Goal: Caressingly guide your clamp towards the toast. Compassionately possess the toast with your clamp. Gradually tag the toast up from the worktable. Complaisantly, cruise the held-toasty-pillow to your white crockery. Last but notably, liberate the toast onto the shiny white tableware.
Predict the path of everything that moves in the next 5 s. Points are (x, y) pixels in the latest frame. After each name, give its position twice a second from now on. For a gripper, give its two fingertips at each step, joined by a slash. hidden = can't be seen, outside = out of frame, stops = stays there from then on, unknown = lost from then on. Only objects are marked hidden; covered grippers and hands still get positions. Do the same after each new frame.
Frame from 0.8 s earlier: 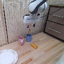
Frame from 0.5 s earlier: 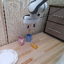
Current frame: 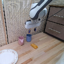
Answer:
golden toast loaf: (34, 46) (34, 46) (34, 46) (34, 46) (34, 44) (34, 43) (34, 40) (32, 36) (25, 36) (18, 39) (11, 47)
gripper: (35, 31)/(30, 32) (36, 35)/(32, 37) (37, 40)/(33, 42) (38, 44)/(34, 46) (39, 46)/(34, 48) (38, 46)/(35, 47) (37, 40)/(35, 41) (35, 35)/(32, 37) (29, 35)/(25, 36) (21, 38)/(17, 40) (13, 46)/(8, 48)

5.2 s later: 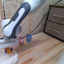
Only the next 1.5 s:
golden toast loaf: (8, 50) (5, 58) (6, 57) (9, 56)
gripper: (10, 51)/(5, 53) (6, 60)/outside (6, 61)/(0, 62) (12, 56)/(4, 59)

